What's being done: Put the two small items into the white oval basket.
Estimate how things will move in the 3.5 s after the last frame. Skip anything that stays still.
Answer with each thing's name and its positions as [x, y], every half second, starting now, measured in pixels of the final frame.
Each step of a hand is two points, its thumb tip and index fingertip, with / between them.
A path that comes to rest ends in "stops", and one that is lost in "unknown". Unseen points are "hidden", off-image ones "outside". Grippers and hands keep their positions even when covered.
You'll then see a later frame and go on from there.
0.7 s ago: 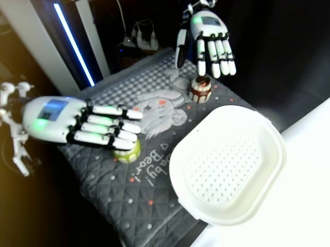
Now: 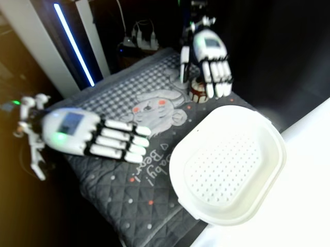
green and white toy cake: hidden hidden hidden [186, 141] [211, 171] [230, 186] [229, 179] [228, 179]
brown and white toy cake: [200, 90] [199, 88] [212, 91] [227, 95] [232, 115] [225, 136] [223, 143] [223, 143]
left robot hand: [117, 138]/[150, 132] [117, 142]/[138, 142] [143, 139]/[165, 137] [175, 134]/[201, 127] [193, 136]/[229, 130] [168, 128]/[214, 116] [102, 105]/[159, 87] [44, 82]/[77, 48]
right robot hand: [183, 83]/[210, 97] [187, 90]/[204, 95] [198, 94]/[218, 98] [212, 97]/[237, 102] [208, 108]/[252, 123] [202, 93]/[258, 106] [201, 52]/[251, 38] [199, 19]/[239, 5]

